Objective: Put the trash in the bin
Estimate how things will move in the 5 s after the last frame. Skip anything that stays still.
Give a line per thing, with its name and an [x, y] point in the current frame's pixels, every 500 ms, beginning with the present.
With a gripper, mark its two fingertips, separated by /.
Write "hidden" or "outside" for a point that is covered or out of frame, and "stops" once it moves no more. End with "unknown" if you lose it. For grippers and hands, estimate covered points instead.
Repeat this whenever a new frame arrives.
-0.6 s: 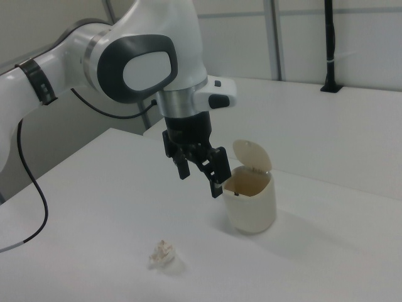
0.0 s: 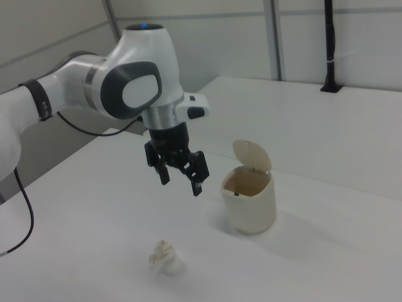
crumpled white paper: [162, 254] [162, 254] [162, 254] [162, 254] [163, 251] [165, 240] [179, 214] [209, 169] hidden hidden hidden
gripper: [198, 194]/[169, 184] [184, 215]/[158, 206] [176, 236]/[153, 226] [169, 250]/[147, 242] [171, 258]/[151, 249] [165, 262]/[155, 257] [184, 216]/[183, 216] [210, 179]/[209, 178] [228, 179]/[225, 174] [245, 185]/[235, 169] [222, 206]/[202, 193]

